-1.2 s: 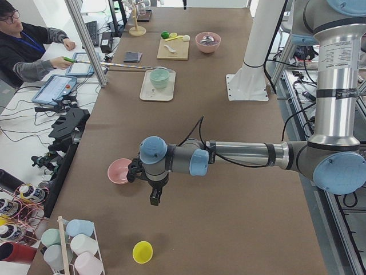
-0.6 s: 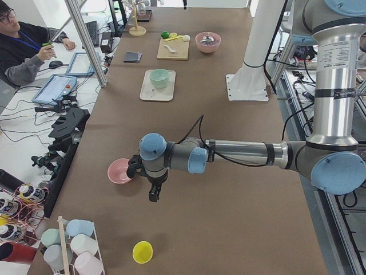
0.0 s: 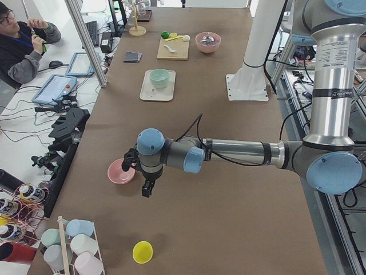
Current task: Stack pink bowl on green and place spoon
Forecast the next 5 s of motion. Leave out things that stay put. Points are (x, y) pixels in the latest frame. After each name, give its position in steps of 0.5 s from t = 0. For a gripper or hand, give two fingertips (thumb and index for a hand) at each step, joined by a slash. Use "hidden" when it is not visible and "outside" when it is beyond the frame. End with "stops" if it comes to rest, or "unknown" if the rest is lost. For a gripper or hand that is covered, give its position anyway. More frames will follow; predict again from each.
small pink bowl: (121, 171) (121, 171) (121, 171) (121, 171) (121, 171) (121, 171) (122, 160) (124, 146) (125, 131) (138, 96) (147, 78)
reacher stick with green handle: (33, 30) (33, 33) (33, 37) (33, 40) stops
hand on the left: (38, 37)/(44, 40) (42, 39)/(49, 43) (47, 41)/(53, 46) (51, 43)/(58, 49) stops
hand on the right: (30, 24)/(28, 21) (27, 27)/(26, 26) (25, 30)/(23, 32) (23, 34)/(21, 37) (24, 35)/(22, 38) stops
robot's left gripper: (149, 193)/(157, 175) (143, 189)/(152, 170) (124, 179)/(135, 162) (107, 178)/(120, 162) (115, 182)/(125, 168) (117, 191)/(126, 176) (119, 189)/(122, 182) (122, 182)/(122, 181) (122, 150)/(123, 149) (136, 103)/(136, 102) (153, 77)/(153, 76)
robot's right gripper: (184, 7)/(182, 1) (180, 5)/outside (176, 3)/outside (172, 6)/(169, 1) (168, 17)/(167, 11) stops

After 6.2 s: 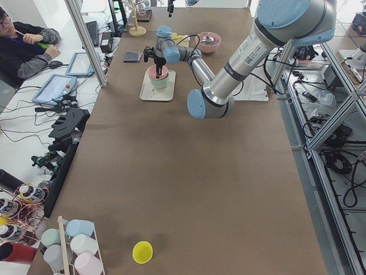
reacher stick with green handle: (33, 40) (33, 40) (33, 40) (34, 41) (34, 41) (36, 42) (38, 43) (39, 44) (38, 45) (41, 47) (44, 50)
hand on the left: (53, 45)/(59, 50) (53, 45)/(59, 50) (53, 45)/(60, 50) (53, 46)/(60, 50) (54, 46)/(61, 50) (54, 47)/(61, 51) (55, 48)/(61, 51) (56, 50)/(61, 53) (57, 55)/(61, 57) (40, 39)/(40, 39) (23, 22)/(20, 21)
hand on the right: (26, 36)/(24, 40) (26, 36)/(24, 40) (26, 36)/(24, 40) (27, 36)/(25, 40) (27, 36)/(25, 41) (27, 36)/(26, 42) (27, 37)/(27, 44) (27, 37)/(28, 45) (27, 38)/(29, 46) (31, 40)/(33, 47) (35, 42)/(38, 48)
robot's left gripper: (157, 78)/(157, 78) (159, 79)/(159, 78) (160, 79)/(160, 79) (159, 81)/(159, 80) (158, 81)/(159, 79) (153, 86)/(155, 76) (140, 109)/(147, 98) (121, 153)/(134, 139) (116, 181)/(131, 164) (117, 183)/(132, 167) (117, 185)/(133, 168)
robot's right gripper: (170, 16)/(168, 11) (170, 16)/(168, 10) (170, 16)/(168, 10) (170, 16)/(168, 10) (169, 16)/(168, 10) (168, 15)/(168, 10) (168, 19)/(169, 14) (169, 29)/(171, 24) (169, 40)/(174, 36) (166, 46)/(171, 42) (164, 47)/(168, 45)

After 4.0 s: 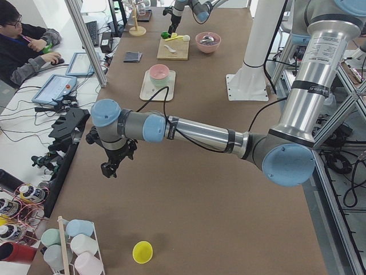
white spoon: (170, 49) (170, 49) (170, 49) (170, 48) (169, 47) (168, 47) (165, 51) (165, 62) (164, 67) (162, 67) (161, 68)
reacher stick with green handle: (38, 45) (41, 47) (44, 50) (46, 50) (48, 50) stops
hand on the left: (57, 55)/(61, 57) (40, 39)/(40, 39) (23, 22)/(20, 21) (15, 25)/(12, 20) (9, 33)/(7, 24) (5, 41)/(4, 31) (6, 46)/(5, 41) (10, 40)/(9, 30) (12, 38)/(10, 26) stops
hand on the right: (27, 38)/(29, 46) (31, 40)/(33, 47) (35, 42)/(38, 48) (38, 44)/(41, 49) (42, 46)/(44, 51) stops
robot's right gripper: (169, 40)/(174, 36) (166, 46)/(171, 42) (164, 47)/(168, 45) (163, 47)/(166, 45) (164, 46)/(165, 45) (161, 43)/(162, 42) (157, 47)/(159, 46) (155, 58)/(156, 57) (157, 65)/(159, 64) (157, 65)/(158, 64) (153, 63)/(155, 62)

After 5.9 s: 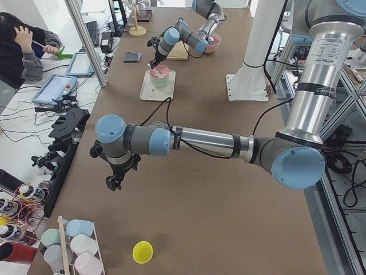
hand on the left: (16, 40)/(15, 28) (27, 39)/(28, 33) (38, 38)/(41, 37) (49, 38)/(54, 42) (48, 38)/(53, 42) (46, 37)/(51, 41) (44, 38)/(49, 42) (41, 40)/(46, 43) (39, 42)/(44, 45) (39, 43)/(43, 49) (40, 43)/(44, 49)
hand on the right: (45, 48)/(46, 52) (46, 48)/(48, 53) (48, 48)/(50, 53) (50, 49)/(52, 53) (49, 48)/(52, 53) (49, 48)/(51, 53) (47, 46)/(49, 52) (45, 43)/(46, 50) (42, 41)/(44, 48) stops
robot's left gripper: (120, 187)/(135, 170) (120, 188)/(135, 171) (130, 201)/(138, 181) (147, 201)/(149, 180) (158, 196)/(160, 175) (158, 194)/(161, 173) (160, 197)/(163, 176) (162, 202)/(164, 181) stops
robot's right gripper: (151, 67)/(153, 65) (146, 67)/(154, 61) (145, 55)/(151, 49) (150, 35)/(154, 28) (160, 14)/(161, 8) (175, 2)/outside (189, 3)/outside stops

